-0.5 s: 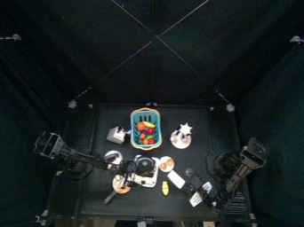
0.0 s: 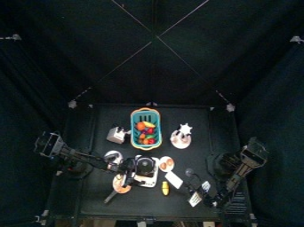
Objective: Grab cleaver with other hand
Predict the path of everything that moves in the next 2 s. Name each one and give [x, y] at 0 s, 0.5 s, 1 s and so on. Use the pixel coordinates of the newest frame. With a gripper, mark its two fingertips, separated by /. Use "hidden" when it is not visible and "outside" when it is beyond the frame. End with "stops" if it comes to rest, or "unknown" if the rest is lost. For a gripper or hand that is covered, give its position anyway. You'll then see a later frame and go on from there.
white-bladed cleaver with black handle: [177, 182] [167, 181] [162, 176] stops
left gripper: [143, 184]/[145, 182] [148, 181]/[150, 175] [152, 181]/[152, 173] [151, 179]/[152, 172] [152, 179]/[153, 176]
right gripper: [183, 187]/[185, 185] [175, 184]/[176, 181] [171, 179]/[171, 176] stops

